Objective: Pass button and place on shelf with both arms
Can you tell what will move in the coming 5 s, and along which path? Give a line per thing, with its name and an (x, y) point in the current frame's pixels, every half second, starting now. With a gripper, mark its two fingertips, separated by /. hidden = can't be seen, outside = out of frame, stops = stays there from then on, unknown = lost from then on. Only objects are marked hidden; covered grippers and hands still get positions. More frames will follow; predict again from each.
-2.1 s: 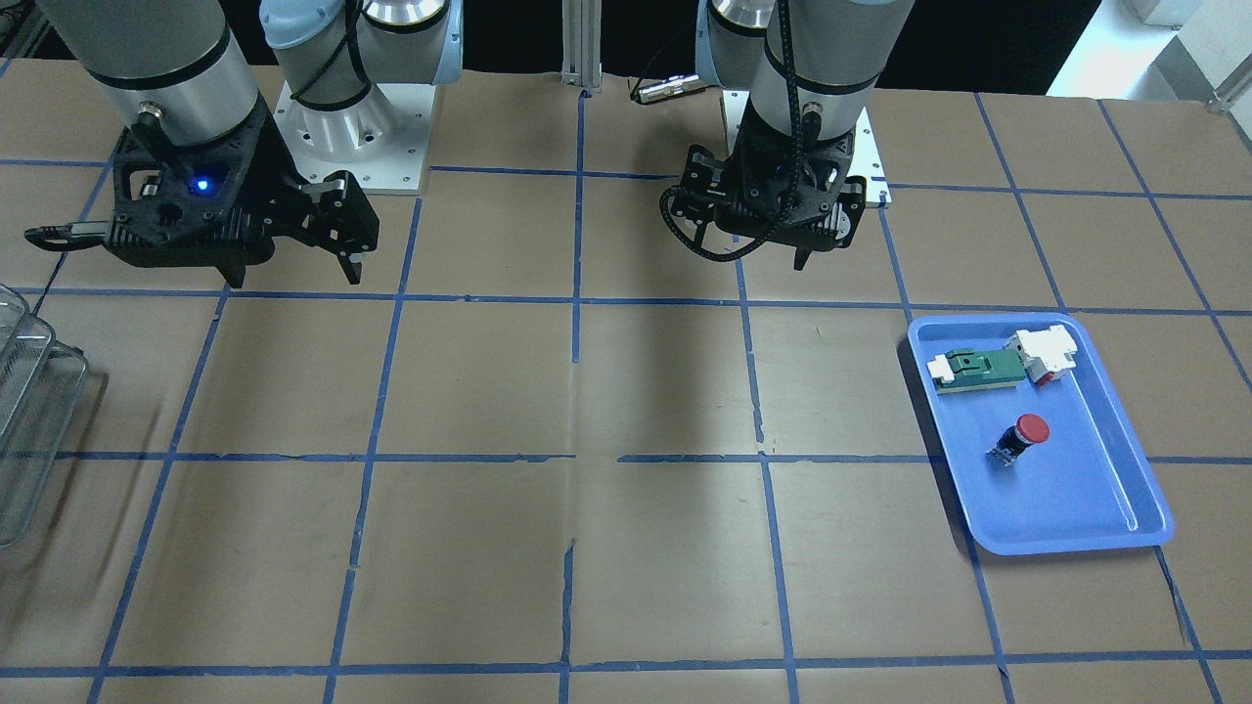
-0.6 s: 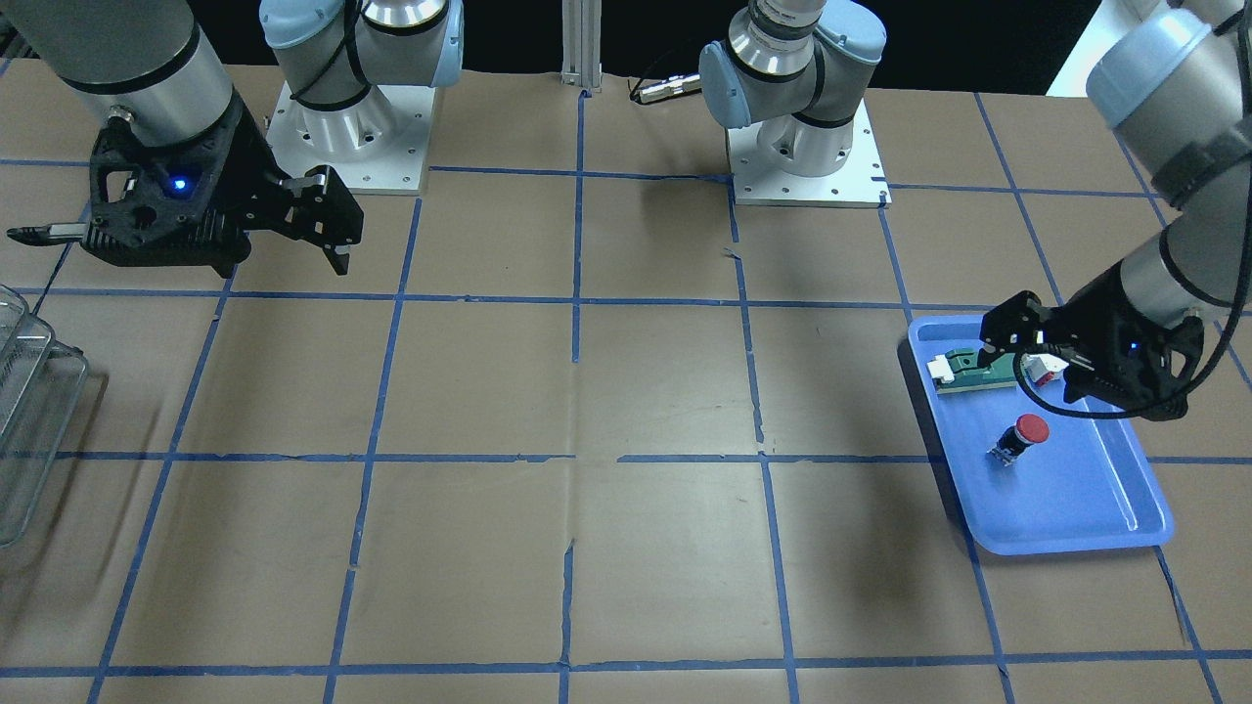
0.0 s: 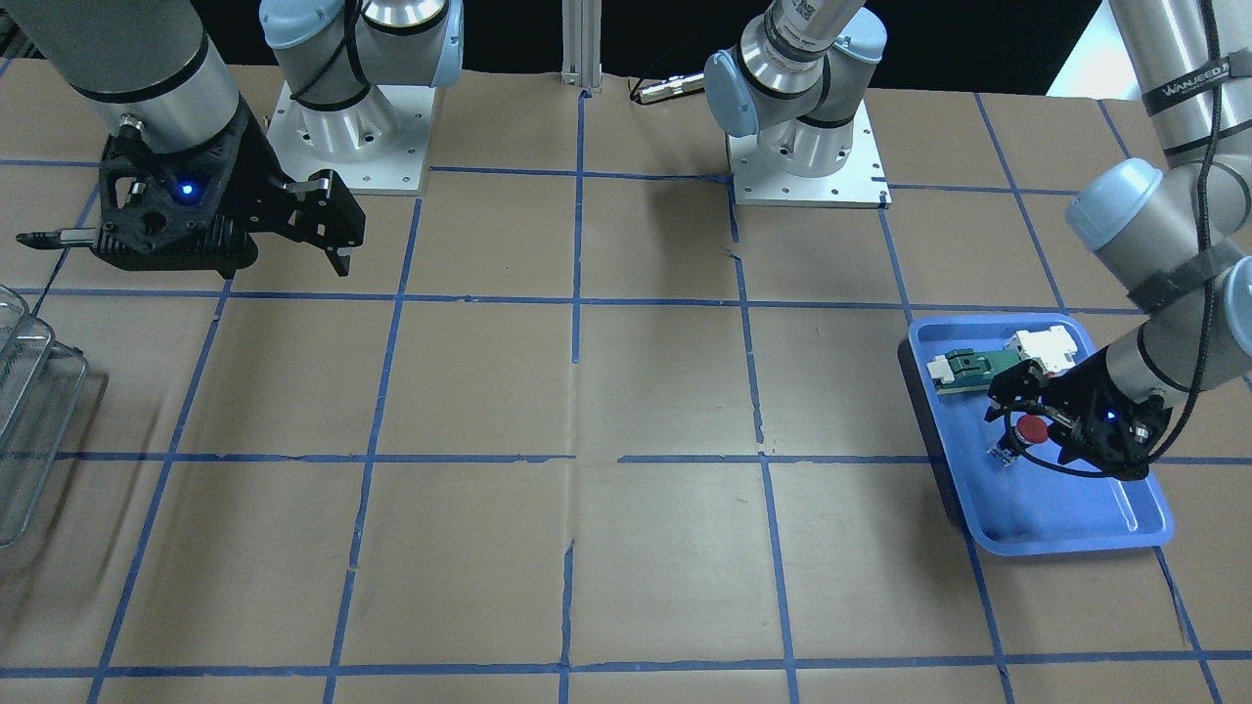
red push button: (1021, 436) (1021, 436) (1018, 435) (974, 413) (931, 392) (800, 356) (621, 318) (510, 266) (450, 209) (400, 159) (394, 141)
robot's left gripper: (1056, 455)/(989, 417) (1052, 451)/(990, 413) (1040, 452)/(992, 422) (1034, 448)/(1007, 431) (957, 407)/(933, 389) (821, 358)/(802, 345) (621, 327)/(601, 309) (480, 279)/(456, 257) (422, 198)/(400, 169) (410, 172)/(389, 138) (405, 151)/(384, 115)
robot's right gripper: (342, 264)/(240, 267) (341, 266)/(240, 269) (340, 272)/(239, 274) (338, 277)/(236, 280) (322, 272)/(218, 281) (273, 240)/(170, 286) (283, 152)/(208, 229) (314, 114)/(278, 198) (342, 98)/(327, 171) (350, 76)/(332, 138) (352, 73)/(321, 134)

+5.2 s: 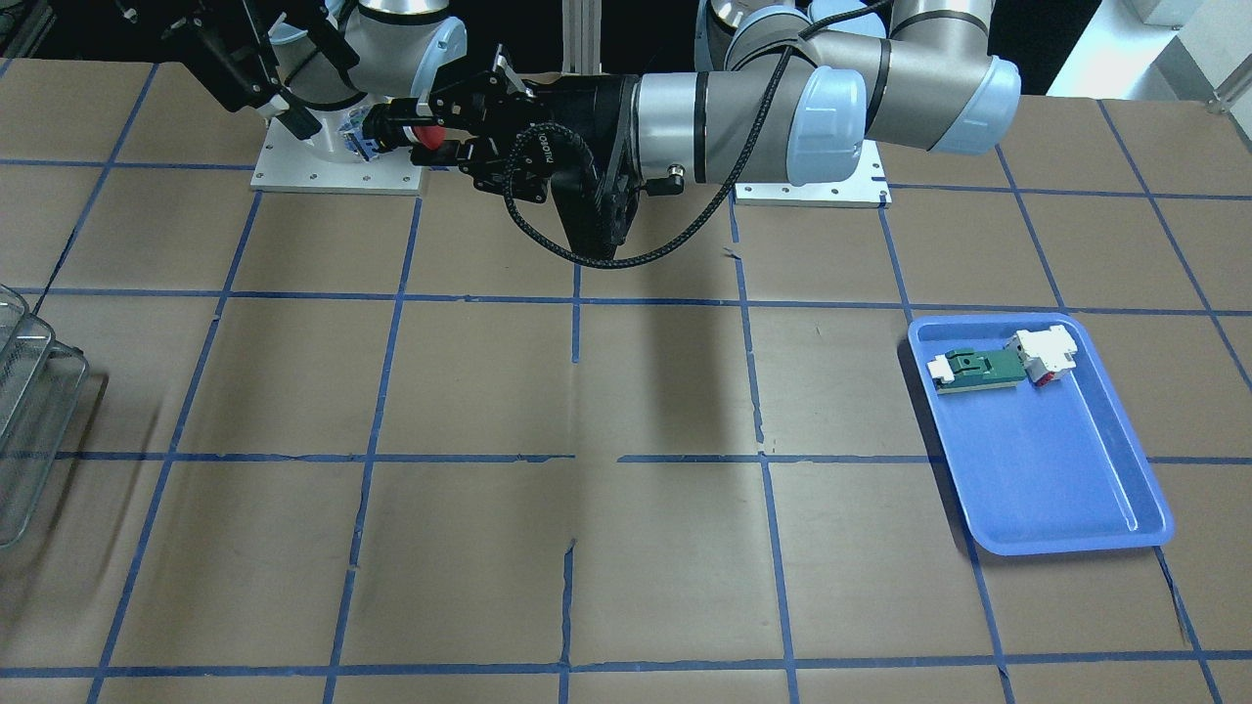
red push button: (391, 133) (391, 133) (391, 133) (391, 133) (391, 118) (391, 103) (393, 97) (394, 93) (307, 157) (153, 270) hidden
robot's left gripper: (404, 148)/(383, 112) (403, 149)/(382, 113) (403, 149)/(382, 114) (403, 149)/(382, 114) (403, 143)/(381, 107) (402, 124)/(381, 87) (403, 120)/(381, 82) (412, 129)/(380, 74) (452, 175)/(396, 91) (567, 285)/(484, 244) (762, 285)/(665, 269)
robot's right gripper: (351, 70)/(309, 131) (363, 66)/(318, 131) (376, 68)/(336, 134) (386, 68)/(347, 134) (391, 76)/(355, 142) (390, 79)/(356, 139) (387, 91)/(371, 118) (385, 92)/(369, 118) (349, 140)/(330, 168) (168, 249)/(140, 279) outside

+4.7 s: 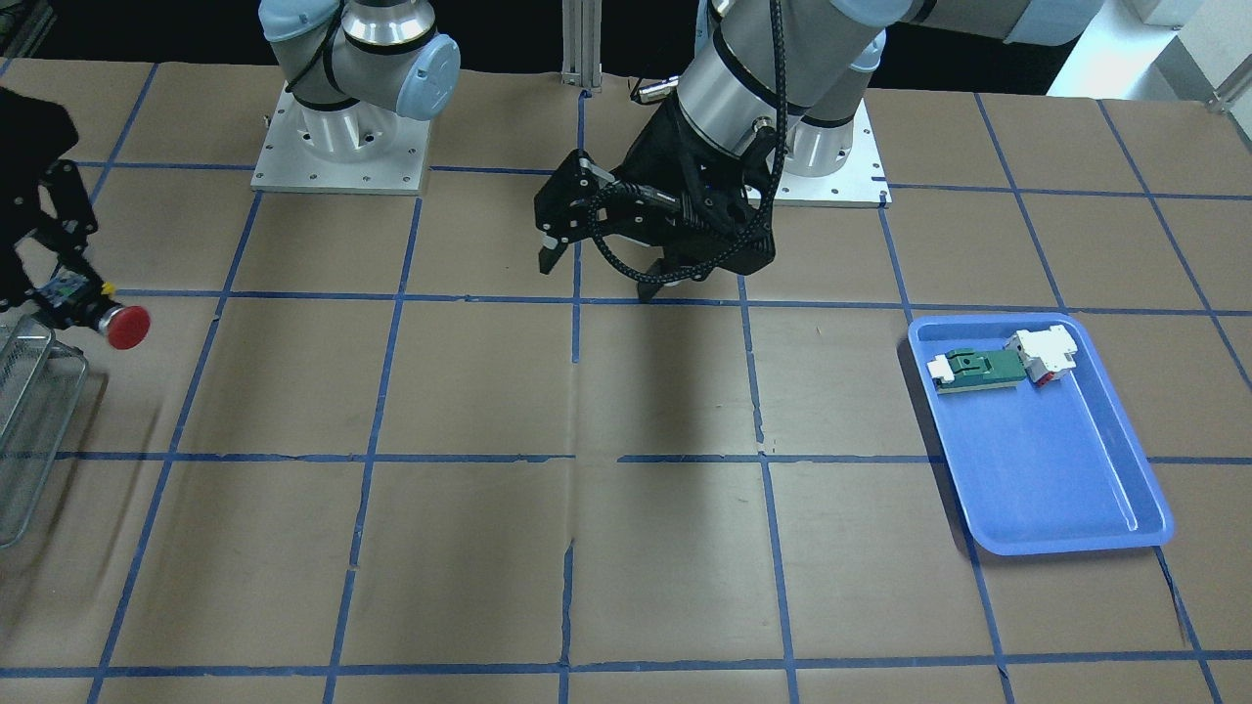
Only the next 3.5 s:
robot's left gripper: (631, 297)/(542, 269) (818, 279)/(720, 263) (863, 277)/(763, 258) (859, 259)/(762, 241) stops
robot's right gripper: (107, 289)/(75, 319) outside outside outside (1, 290)/outside (210, 255)/(127, 309) (355, 231)/(263, 265) (355, 247)/(256, 262)

